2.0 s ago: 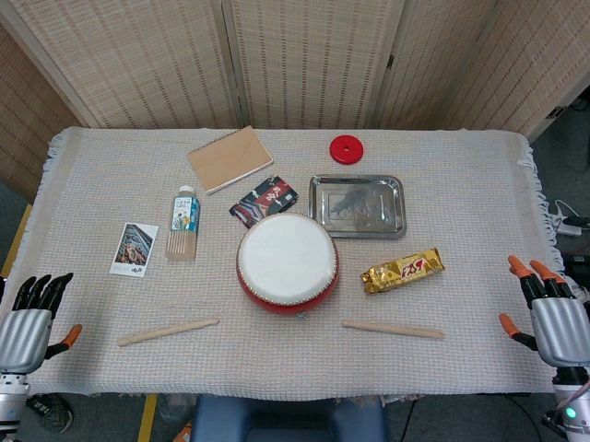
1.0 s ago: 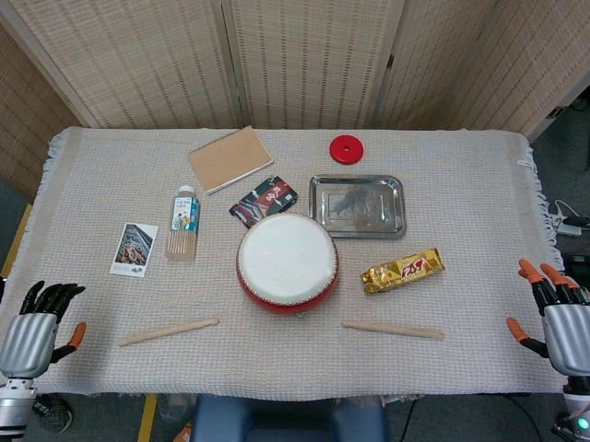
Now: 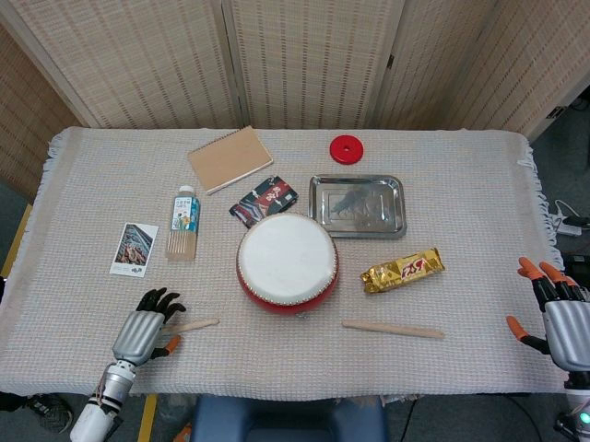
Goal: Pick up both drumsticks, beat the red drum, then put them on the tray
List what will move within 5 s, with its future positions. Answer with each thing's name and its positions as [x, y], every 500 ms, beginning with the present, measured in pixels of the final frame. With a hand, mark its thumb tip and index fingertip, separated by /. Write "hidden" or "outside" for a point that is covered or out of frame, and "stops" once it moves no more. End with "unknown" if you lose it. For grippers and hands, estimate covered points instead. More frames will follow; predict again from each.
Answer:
wooden drumstick: [169, 332] [169, 332] [169, 327] [153, 303] [140, 288] [128, 285] [125, 293] [124, 299] [122, 307] [127, 318] [138, 318]
left robot hand: [178, 337]/[184, 309] [186, 335]/[190, 318] [186, 330]/[188, 320] [169, 302]/[167, 293] [136, 281]/[146, 283] [130, 276]/[143, 284] [139, 286]/[142, 300] [150, 297]/[144, 309] [160, 307]/[145, 314] [168, 313]/[150, 321] [176, 312]/[156, 320]

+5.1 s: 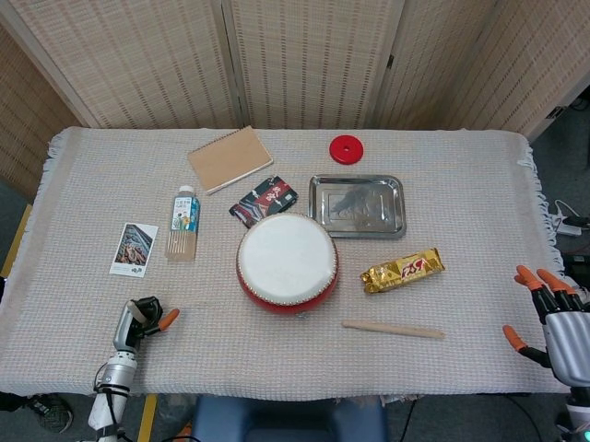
wooden drumstick: [141, 317] [145, 301] [133, 303] [123, 304] [122, 307] [118, 308] [113, 308] [116, 311] [120, 313] [122, 316] [121, 319]
wooden drumstick: [393, 329] [393, 329] [393, 329] [393, 329] [393, 329] [395, 327] [398, 325] [400, 317] [403, 309] [409, 301] [408, 302]
left robot hand: [177, 311]/[157, 319] [167, 304]/[153, 315] [151, 301]/[136, 308] [136, 301]/[122, 307] [135, 304]/[120, 310] [132, 304]/[118, 310] [129, 305]/[114, 310] [132, 306]/[117, 312] [136, 309]/[120, 315] stops
right robot hand: [505, 327]/[519, 267] [505, 327]/[519, 266] [465, 341]/[461, 295] [406, 336]/[400, 308] [376, 334]/[370, 314] [372, 333]/[365, 317] [375, 329]/[370, 317] [391, 318]/[382, 308] [409, 307]/[393, 300] [407, 308]/[396, 304] [386, 321]/[392, 315]

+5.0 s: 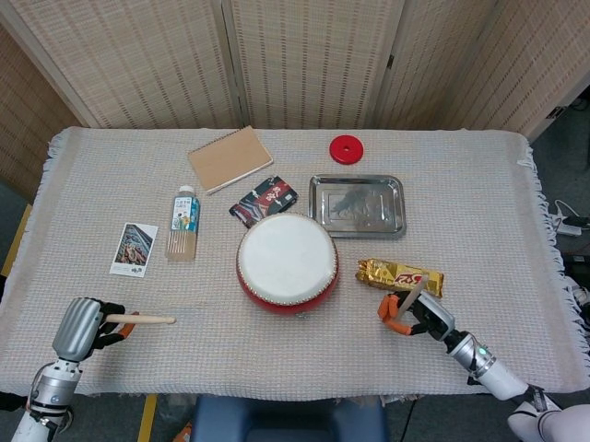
wooden drumstick: [121, 319] [121, 319] [119, 319] [122, 311] [147, 291] [181, 269] [205, 258] [208, 255] [203, 250] [202, 251] [209, 260]
wooden drumstick: [408, 302] [396, 306] [385, 310] [387, 309] [389, 277] [378, 235] [359, 227] [360, 234] [359, 238] [356, 237] [352, 230]
left robot hand: [136, 313]/[121, 319] [137, 314]/[121, 319] [136, 313]/[119, 319] [137, 306]/[121, 310] [153, 288]/[141, 288] [180, 271]/[173, 266] [202, 260]/[196, 254] [204, 257]/[198, 251] [200, 252]/[194, 247] [198, 253]/[193, 247] [204, 261]/[198, 256]
right robot hand: [386, 321]/[392, 315] [370, 331]/[386, 327] [365, 322]/[383, 326] [372, 313]/[386, 319] [383, 284]/[392, 285] [374, 243]/[383, 244] [359, 237]/[365, 237] [359, 240]/[366, 242] [358, 244]/[365, 246] [354, 243]/[362, 245] [350, 237]/[358, 239]

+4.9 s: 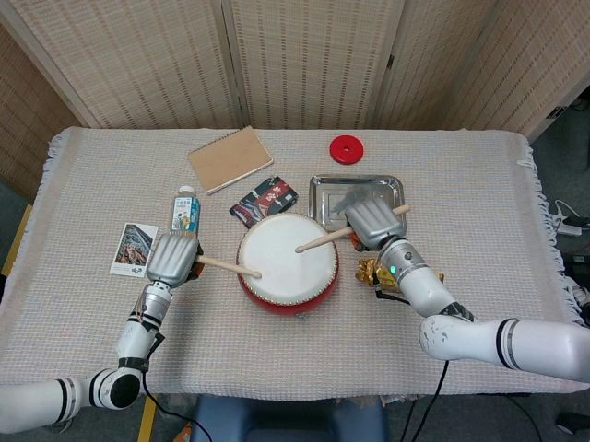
wooden drumstick: [207, 261] [217, 260] [216, 250] [217, 253] [217, 251] [210, 242] [199, 242] [186, 244] [177, 245] stops
wooden drumstick: [353, 229] [347, 235] [355, 239] [348, 230] [348, 241] [352, 236] [368, 220] [378, 206] [373, 201] [366, 212] [364, 228]
left robot hand: [202, 262]/[196, 256] [211, 260]/[206, 255] [211, 250]/[206, 246] [213, 254]/[207, 250] [213, 253]/[207, 249] [206, 243]/[201, 239] [197, 242]/[190, 239] [184, 245]/[177, 241] [175, 248]/[169, 242] stops
right robot hand: [351, 236]/[360, 239] [345, 240]/[353, 243] [353, 244]/[360, 247] [347, 237]/[354, 239] [348, 247]/[355, 249] [350, 242]/[359, 245] [365, 226]/[372, 229] [374, 212]/[381, 214] [371, 206]/[377, 208] [365, 216]/[366, 197] [360, 229]/[351, 181]

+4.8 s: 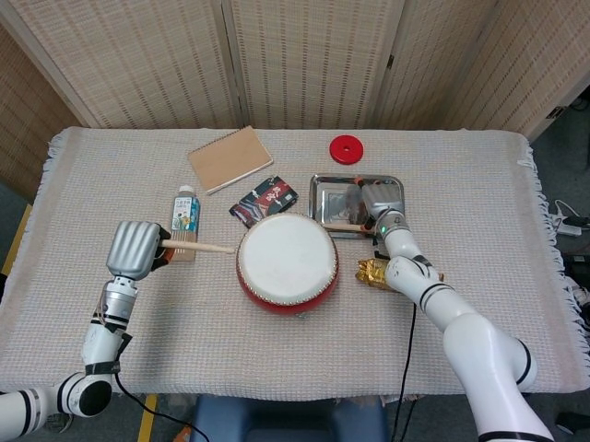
wooden drumstick: [174, 244] [185, 244] [212, 237] [232, 234] [241, 235] [246, 237] [248, 239] [249, 239] [251, 239] [254, 239] [257, 240]
left robot hand: [172, 247]/[166, 240] [183, 245]/[176, 239] [207, 239]/[201, 231] [228, 236]/[223, 229] [232, 238]/[229, 230] [238, 239]/[234, 232] [242, 242]/[239, 234] [243, 242]/[240, 234] [244, 242]/[242, 233] [243, 241]/[240, 219] [241, 241]/[239, 203]
right robot hand: [362, 227]/[357, 180] [356, 231]/[342, 183] [351, 247]/[333, 199] [309, 262]/[297, 232] [283, 253]/[276, 227] [269, 255]/[263, 229] [262, 251]/[262, 235] [261, 247]/[264, 239] [263, 245]/[266, 239] [268, 244]/[270, 238] [272, 245]/[274, 238]

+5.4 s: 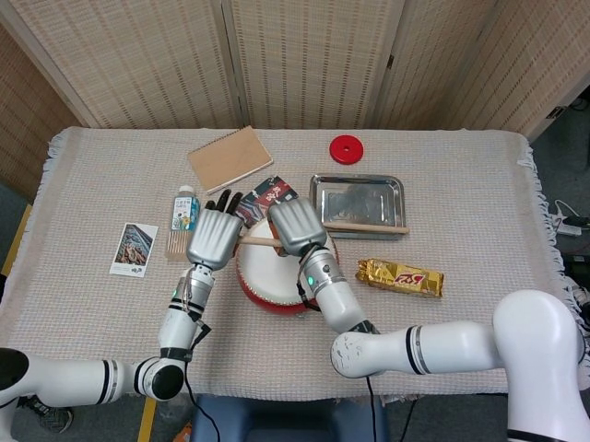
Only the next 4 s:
wooden drumstick: [258, 241] [268, 240] [305, 230] [353, 213] [370, 205] stops
left robot hand: [240, 241]/[241, 194] [234, 242]/[243, 189] [218, 241]/[224, 186] [197, 241]/[199, 185] [181, 241]/[181, 185] [170, 241]/[167, 186] [165, 240]/[160, 183] [132, 245]/[117, 188] [91, 275]/[69, 220]
right robot hand: [274, 246]/[276, 239] [283, 245]/[284, 238] [317, 236]/[319, 227] [363, 221]/[365, 211] [378, 213]/[379, 201] [374, 211]/[372, 193] [383, 214]/[376, 174] [426, 232]/[418, 185] [501, 284]/[506, 227]

